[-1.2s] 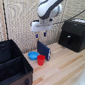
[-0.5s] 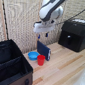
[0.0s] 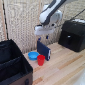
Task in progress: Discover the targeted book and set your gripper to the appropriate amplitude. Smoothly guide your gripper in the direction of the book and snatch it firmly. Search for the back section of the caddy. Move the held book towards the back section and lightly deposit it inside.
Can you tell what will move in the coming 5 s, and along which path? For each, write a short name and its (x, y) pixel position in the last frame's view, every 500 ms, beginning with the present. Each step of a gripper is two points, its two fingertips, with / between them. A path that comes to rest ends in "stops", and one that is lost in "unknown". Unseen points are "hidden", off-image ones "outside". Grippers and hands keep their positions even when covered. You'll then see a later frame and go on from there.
dark blue book: (44, 51) (44, 51) (44, 51) (44, 51) (43, 50) (40, 45) (42, 38) (44, 32) (46, 27) (46, 24) (42, 24)
gripper: (47, 38)/(41, 40) (47, 43)/(40, 45) (47, 46)/(40, 47) (46, 47)/(41, 48) (42, 48)/(40, 48) (40, 43)/(38, 43) (42, 35)/(39, 35) (45, 29)/(42, 28) (47, 24)/(45, 23) (49, 21)/(46, 20) (46, 22)/(44, 21)

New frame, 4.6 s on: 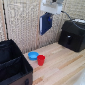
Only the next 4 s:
dark blue book: (46, 24) (41, 24) (33, 26) (24, 27) (16, 27) (9, 32) (5, 38) (3, 48) (3, 57)
gripper: (49, 21)/(47, 20) (44, 22)/(43, 21) (36, 24)/(35, 23) (28, 24)/(27, 22) (21, 24)/(19, 22) (13, 28)/(12, 25) (7, 35)/(6, 33) (4, 36)/(2, 34) (5, 36)/(1, 31)

